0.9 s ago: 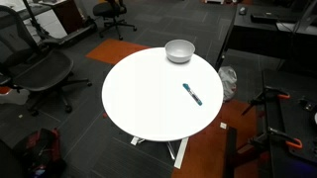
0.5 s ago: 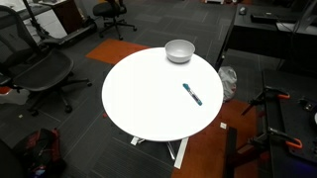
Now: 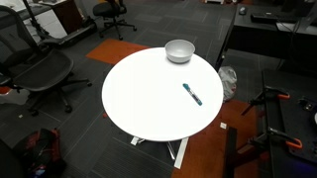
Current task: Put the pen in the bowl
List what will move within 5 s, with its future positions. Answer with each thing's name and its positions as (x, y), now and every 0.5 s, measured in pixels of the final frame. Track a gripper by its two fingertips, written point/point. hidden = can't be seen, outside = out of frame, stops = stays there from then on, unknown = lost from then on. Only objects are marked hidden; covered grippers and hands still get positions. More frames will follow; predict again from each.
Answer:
gripper: (285, 11)/(298, 15) (263, 23)/(262, 31) (251, 39)/(243, 49) (234, 53)/(223, 62) (220, 62)/(205, 70) (211, 69)/(195, 77) (206, 76)/(191, 84) (201, 80)/(186, 88) (201, 84)/(186, 92) (200, 84)/(186, 93) (194, 88)/(187, 92)

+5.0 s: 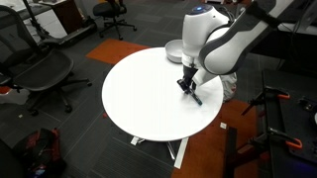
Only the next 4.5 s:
teal marker pen: (193, 94) (193, 94) (190, 81) (193, 59) (190, 49) (186, 40) (182, 30) (180, 39) (179, 47) (180, 52)
gripper: (194, 88)/(187, 92) (191, 89)/(188, 91) (187, 76)/(184, 78) (189, 54)/(186, 56) (188, 32)/(185, 34) (185, 23)/(182, 24) (180, 27)/(177, 29) (178, 36)/(175, 37) (179, 40)/(173, 43) (180, 35)/(168, 41)

